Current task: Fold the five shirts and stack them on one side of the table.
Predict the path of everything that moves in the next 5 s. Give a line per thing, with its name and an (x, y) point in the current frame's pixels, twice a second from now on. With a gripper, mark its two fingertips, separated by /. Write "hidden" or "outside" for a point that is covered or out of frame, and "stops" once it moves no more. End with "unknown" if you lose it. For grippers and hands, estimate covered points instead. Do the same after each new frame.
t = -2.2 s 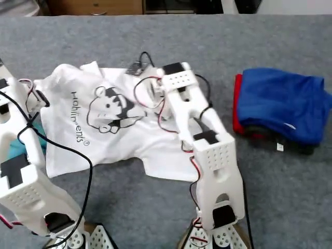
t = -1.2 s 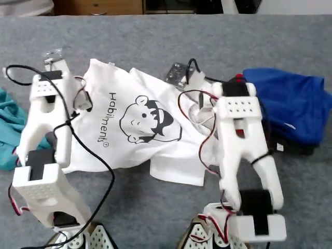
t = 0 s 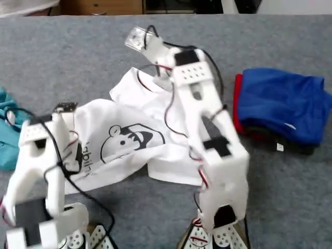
white printed T-shirt: (139, 133) (139, 135) (139, 138) (139, 140) (139, 140) (139, 140) (139, 140) (139, 140) (139, 140) (139, 138) (138, 136)
left gripper: (69, 136)/(72, 136) (66, 141)/(71, 141) (52, 138)/(64, 136) (35, 132)/(55, 128) (39, 125)/(59, 114) (51, 126)/(69, 115) (56, 125)/(71, 114) (60, 123)/(69, 116) (64, 121)/(68, 118) (63, 116)/(66, 113) (62, 110)/(65, 108)
right gripper: (155, 90)/(167, 80) (145, 94)/(150, 90) (159, 93)/(162, 90) (177, 90)/(180, 88) (177, 90)/(180, 88) (177, 90)/(180, 88) (177, 90)/(180, 88) (177, 90)/(180, 88) (177, 90)/(180, 88) (179, 82)/(182, 80) (181, 74)/(185, 72)

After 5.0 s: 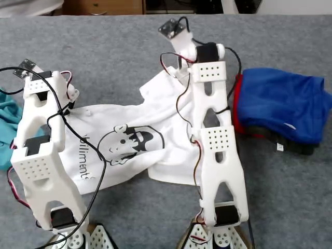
white printed T-shirt: (138, 136) (138, 136) (138, 136) (139, 137) (139, 136) (139, 136) (139, 136) (139, 136) (139, 136) (142, 125) (152, 119)
left gripper: (62, 110)/(65, 108) (62, 110)/(65, 108) (62, 110)/(65, 108) (62, 110)/(65, 108) (62, 110)/(65, 108) (62, 110)/(65, 108) (62, 110)/(65, 108) (62, 110)/(65, 108) (62, 110)/(65, 108) (61, 103)/(64, 101) (51, 104)/(54, 102)
right gripper: (181, 74)/(185, 72) (174, 78)/(185, 72) (175, 90)/(184, 85) (184, 88)/(195, 82) (184, 85)/(196, 79) (185, 85)/(197, 80) (184, 86)/(196, 81) (184, 86)/(193, 81) (188, 84)/(193, 82) (194, 54)/(198, 52) (218, 32)/(222, 30)

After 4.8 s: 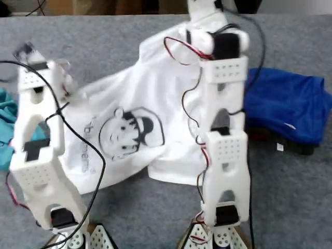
white printed T-shirt: (145, 116) (162, 123) (179, 130) (189, 138) (188, 148) (187, 157) (184, 144) (182, 125) (181, 119) (179, 144) (169, 122)
left gripper: (60, 98)/(63, 96) (37, 112)/(39, 110) (14, 126)/(15, 124) (0, 137)/(0, 136) (0, 145)/(0, 144) (0, 153)/(0, 151) (6, 150)/(10, 148) (12, 144)/(22, 141) (0, 127)/(4, 125) (0, 144)/(0, 142) (12, 132)/(21, 128)
right gripper: (198, 32)/(202, 30) (247, 32)/(252, 30) (297, 31)/(302, 29) (328, 38)/(331, 36) (330, 55)/(331, 54) (331, 72)/(331, 72) (308, 45)/(313, 44) (277, 6)/(289, 5) (279, 5)/(291, 4) (320, 62)/(331, 61) (257, 0)/(268, 0)

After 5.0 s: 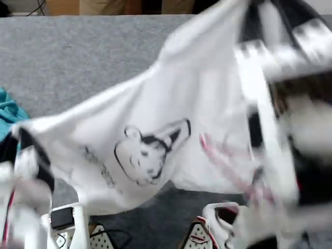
white printed T-shirt: (169, 122) (134, 101) (135, 110) (135, 118) (138, 123) (141, 128) (141, 131) stops
left gripper: (12, 132)/(21, 128) (29, 64)/(34, 63) (39, 77)/(44, 75) (50, 89)/(54, 88) (54, 107)/(58, 106) (59, 125)/(62, 124) (57, 135)/(60, 134) (58, 147)/(62, 146) (59, 150)/(62, 149) (60, 155)/(64, 154) (56, 150)/(63, 147)
right gripper: (257, 0)/(268, 0) (178, 0)/(183, 0) (182, 27)/(187, 26) (186, 54)/(190, 52) (192, 80)/(196, 78) (198, 105)/(201, 103) (202, 144)/(205, 142) (206, 159)/(210, 156) (202, 164)/(206, 161) (202, 165)/(205, 162) (202, 158)/(207, 153)

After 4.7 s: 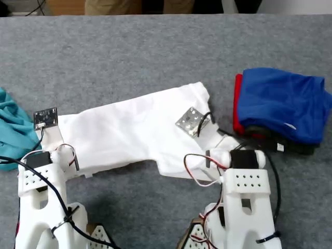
left gripper: (61, 157)/(65, 156) (52, 145)/(61, 141) (43, 134)/(56, 126) (37, 122)/(54, 112) (51, 124)/(61, 118) (48, 114)/(60, 108) (43, 110)/(58, 104) (48, 146)/(59, 142) (53, 151)/(60, 148) stops
right gripper: (202, 165)/(206, 162) (202, 153)/(208, 147) (202, 140)/(210, 133) (197, 120)/(208, 113) (191, 102)/(202, 96) (197, 91)/(206, 86) (203, 88)/(210, 83) (198, 124)/(203, 115) (178, 181)/(181, 168) (176, 183)/(178, 174) (174, 174)/(175, 169)

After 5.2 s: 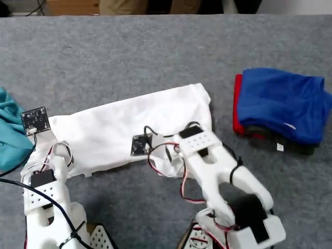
white printed T-shirt: (138, 132) (135, 129) (129, 127) (126, 126) stops
left gripper: (53, 151)/(60, 148) (53, 151)/(60, 148) (54, 151)/(61, 148) (54, 151)/(61, 148) (54, 151)/(61, 148) (54, 151)/(61, 148) (55, 151)/(64, 147) (51, 150)/(64, 144) (44, 148)/(60, 140) (39, 146)/(58, 136) (42, 145)/(61, 133)
right gripper: (173, 170)/(174, 166) (174, 150)/(175, 146) (168, 127)/(169, 124) (161, 113)/(162, 108) (163, 105)/(164, 96) (163, 109)/(165, 99) (156, 108)/(159, 102) (157, 99)/(160, 93) (162, 92)/(166, 85) (169, 89)/(174, 80) (185, 103)/(192, 91)

